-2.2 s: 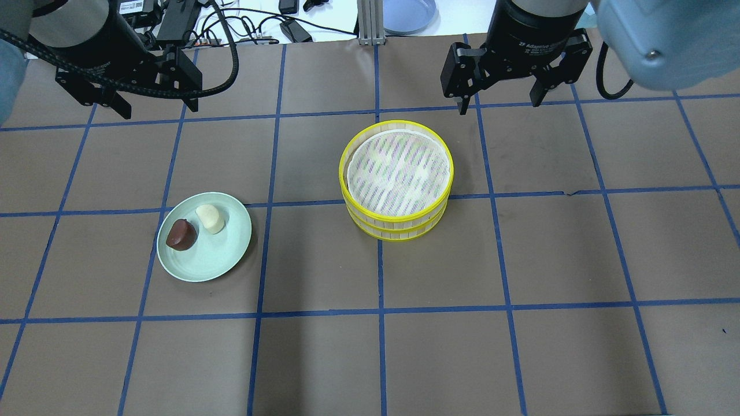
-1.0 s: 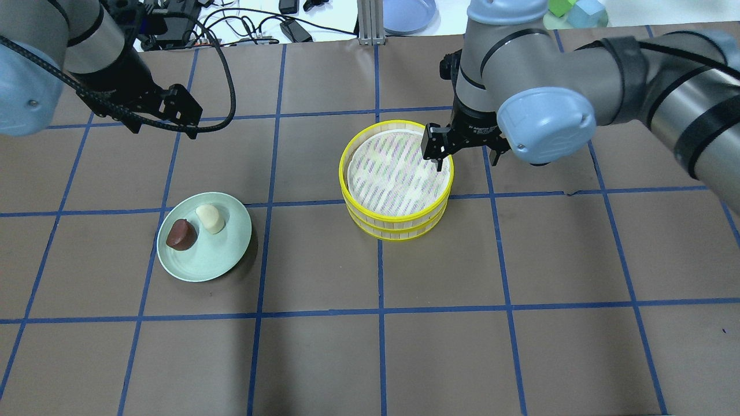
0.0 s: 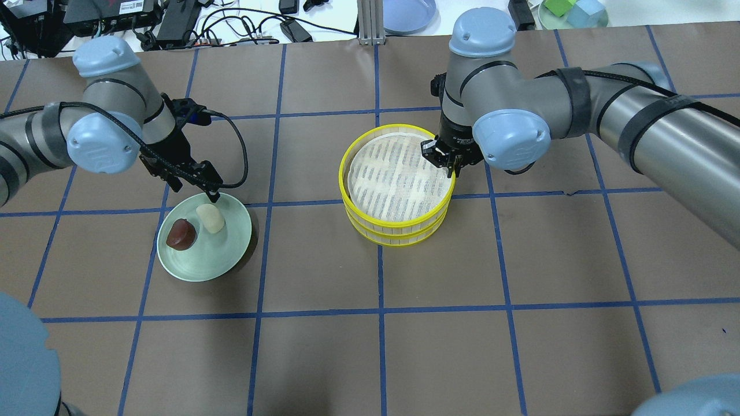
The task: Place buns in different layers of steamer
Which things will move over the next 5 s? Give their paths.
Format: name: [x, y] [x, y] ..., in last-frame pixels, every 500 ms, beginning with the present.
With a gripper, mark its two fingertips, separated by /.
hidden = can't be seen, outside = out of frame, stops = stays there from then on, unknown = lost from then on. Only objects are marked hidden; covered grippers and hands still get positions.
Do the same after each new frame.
yellow-rimmed steamer tier: [397, 179] [436, 174] [485, 171] [533, 168] [536, 169] [536, 170] [530, 169] [496, 169] [434, 170] [411, 175] [396, 179]
white bun: [210, 217] [222, 204] [239, 185] [256, 167] [330, 152] [382, 167] [396, 169] [400, 192] hidden hidden hidden
robot's left gripper: [181, 191]/[216, 200] [196, 212]/[225, 219] [206, 207]/[213, 208] [246, 164]/[252, 163] [326, 147]/[331, 145] [377, 166]/[380, 164] [369, 168]/[396, 154] [339, 158]/[378, 140] [235, 156]/[276, 153] [167, 191]/[204, 197] [162, 219]/[195, 224]
robot's right gripper: [451, 172]/[456, 172] [497, 157]/[502, 156] [576, 146]/[580, 145] [591, 149]/[595, 148] [592, 150]/[597, 149] [591, 151]/[596, 150] [587, 151]/[592, 150] [550, 151]/[555, 151] [491, 157]/[495, 157] [459, 167]/[464, 167] [449, 170]/[454, 170]

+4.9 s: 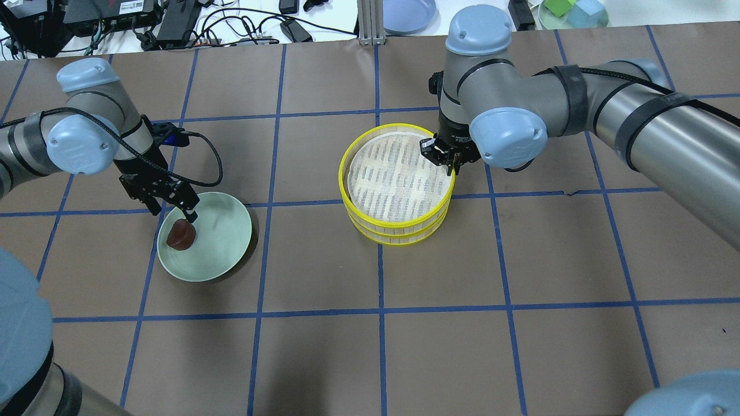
brown bun: [180, 235] [180, 235] [179, 225] [188, 198] [254, 182] [320, 165] [379, 152] [393, 155] [373, 160] stops
robot's left gripper: [160, 214]/[193, 220] [169, 228]/[197, 231] [179, 228]/[186, 229] [177, 188]/[183, 187] [239, 153]/[243, 151] [325, 140]/[329, 137] [375, 150]/[379, 147] [377, 155]/[400, 135] [353, 146]/[391, 118] [254, 128]/[298, 114] [159, 123]/[213, 123]
robot's right gripper: [450, 170]/[455, 170] [448, 171]/[453, 171] [448, 167]/[453, 167] [449, 168]/[454, 167] [453, 169]/[458, 168] [447, 159]/[477, 156] [474, 124]/[533, 120] [493, 111]/[559, 107] [496, 138]/[563, 133] stops

